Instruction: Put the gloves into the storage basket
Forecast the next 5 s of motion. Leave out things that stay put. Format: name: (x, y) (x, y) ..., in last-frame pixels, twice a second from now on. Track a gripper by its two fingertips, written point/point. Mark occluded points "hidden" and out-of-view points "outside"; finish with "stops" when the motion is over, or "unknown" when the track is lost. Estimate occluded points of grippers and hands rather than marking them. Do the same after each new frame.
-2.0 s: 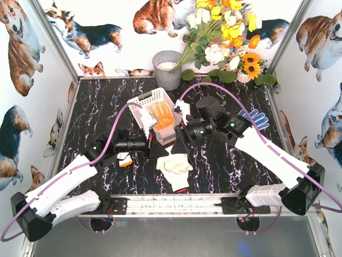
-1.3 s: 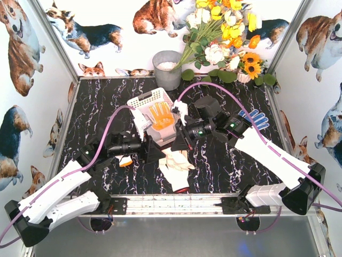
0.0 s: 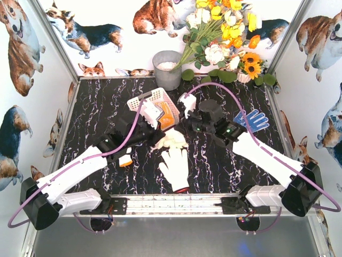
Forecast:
cream glove with dark red cuff: (171, 139) (172, 146) (174, 162) (178, 170) (179, 173) (179, 177) stops
left gripper: (165, 134)/(164, 136) (167, 142)/(166, 143) (171, 160)/(170, 162) (173, 175)/(171, 177) (168, 175)/(165, 176) (164, 171)/(161, 173) (160, 167)/(159, 169) (161, 167)/(159, 169) (161, 166)/(160, 168) (161, 164)/(160, 166) (162, 160)/(161, 162)
right gripper: (174, 127)/(176, 129) (175, 135)/(177, 136) (179, 153)/(181, 155) (180, 165)/(183, 167) (182, 164)/(189, 167) (187, 165)/(194, 168) (188, 169)/(192, 171) (185, 170)/(190, 171) (185, 170)/(190, 171) (187, 170)/(190, 171) (188, 168)/(190, 169)

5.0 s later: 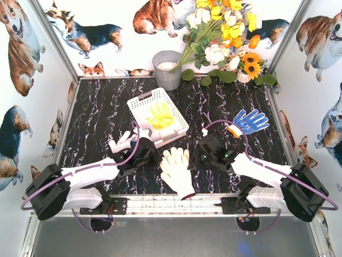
cream glove with dark red cuff: (178, 176) (177, 173) (176, 170) (175, 167) (173, 165) (173, 164) (173, 163) (173, 161) (177, 163) (180, 164) (184, 164)
cream glove with red cuff: (176, 170) (176, 169) (176, 167) (176, 167) (175, 166) (174, 165) (174, 164) (174, 162) (177, 164) (180, 165) (183, 165)
left gripper: (162, 160)/(161, 162) (162, 156)/(161, 157) (161, 151)/(160, 153) (161, 148)/(160, 149) (162, 144)/(161, 146) (166, 141)/(165, 143) (167, 140)/(166, 141) (171, 138)/(170, 140) (174, 141)/(169, 146) (178, 156)/(171, 160) (181, 176)/(175, 177)
right gripper: (188, 168)/(190, 169) (186, 167)/(188, 168) (184, 163)/(186, 165) (182, 161)/(184, 162) (182, 161)/(184, 163) (182, 161)/(184, 162) (182, 161)/(184, 162) (183, 161)/(185, 162) (188, 163)/(191, 165) (191, 162)/(196, 165) (193, 159)/(201, 163)

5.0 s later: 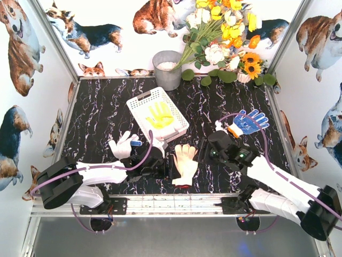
right gripper: (193, 159)/(201, 163) (191, 177)/(198, 179) (189, 180)/(196, 181) (187, 180)/(193, 181) (185, 179)/(190, 180) (185, 180)/(189, 181) (185, 181)/(188, 182) (183, 183)/(186, 183) (182, 183)/(186, 184) (182, 183)/(185, 184) (185, 179)/(192, 180)

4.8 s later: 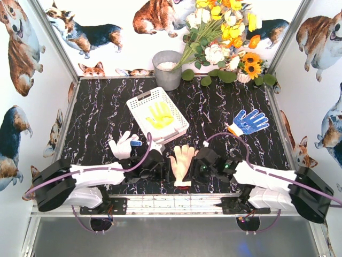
left gripper: (176, 179)/(169, 181) (179, 175)/(172, 177) (182, 177)/(176, 179) (180, 179)/(174, 180) (180, 180)/(173, 182) (177, 183)/(169, 185) (177, 185)/(168, 186) (179, 185)/(171, 186) (178, 185)/(172, 186) (177, 184)/(172, 185) (178, 180)/(173, 183)
right gripper: (182, 180)/(190, 181) (190, 176)/(197, 178) (188, 180)/(193, 181) (187, 174)/(193, 175) (186, 168)/(192, 170) (187, 175)/(195, 176) (188, 185)/(195, 184) (187, 186)/(192, 185) (185, 186)/(191, 185) (181, 178)/(189, 180) (179, 174)/(188, 178)

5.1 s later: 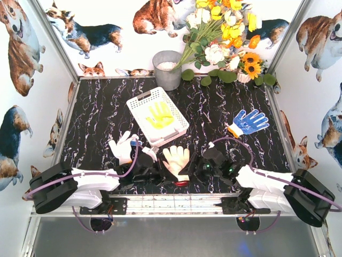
cream glove with dark red cuff: (177, 163) (177, 166) (177, 169) (176, 170) (180, 168) (186, 136) (171, 115) (161, 105) (161, 105) (162, 107) (162, 112)
cream glove with red cuff: (177, 165) (177, 168) (177, 171) (176, 171) (180, 170) (186, 138) (171, 117) (162, 107) (162, 107) (162, 109) (162, 114)
left gripper: (178, 179)/(174, 183) (179, 181)/(174, 184) (180, 183)/(175, 186) (178, 186)/(175, 188) (180, 183)/(178, 185) (186, 154)/(184, 155) (176, 132)/(175, 133) (165, 120)/(163, 122) (164, 119)/(163, 121) (164, 121)/(163, 122) (165, 126)/(163, 127)
right gripper: (178, 173)/(188, 178) (175, 172)/(186, 175) (172, 170)/(183, 173) (172, 173)/(181, 173) (176, 169)/(181, 170) (182, 135)/(185, 137) (164, 116)/(167, 117) (155, 105)/(158, 107) (156, 105)/(158, 107) (157, 108)/(160, 109) (159, 113)/(162, 115)

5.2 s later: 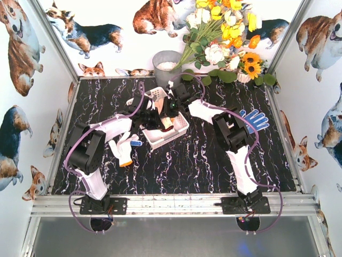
cream glove with dark red cuff: (162, 114) (162, 117) (163, 119) (163, 119) stops
cream glove with red cuff: (162, 116) (162, 119) (163, 120) stops
left gripper: (165, 128)/(163, 129) (165, 131)/(164, 132) (166, 133)/(164, 134) (167, 133)/(162, 134) (166, 131)/(159, 132) (166, 132)/(159, 133) (166, 134)/(161, 135) (166, 135)/(161, 135) (166, 135)/(160, 135) (165, 132)/(159, 133) (162, 122)/(154, 126)
right gripper: (160, 115)/(162, 117) (160, 118)/(163, 120) (161, 120)/(164, 122) (161, 120)/(164, 122) (162, 120)/(165, 122) (162, 120)/(166, 122) (161, 121)/(167, 123) (163, 114)/(171, 115) (165, 120)/(173, 120) (168, 123)/(175, 123) (171, 113)/(179, 114)

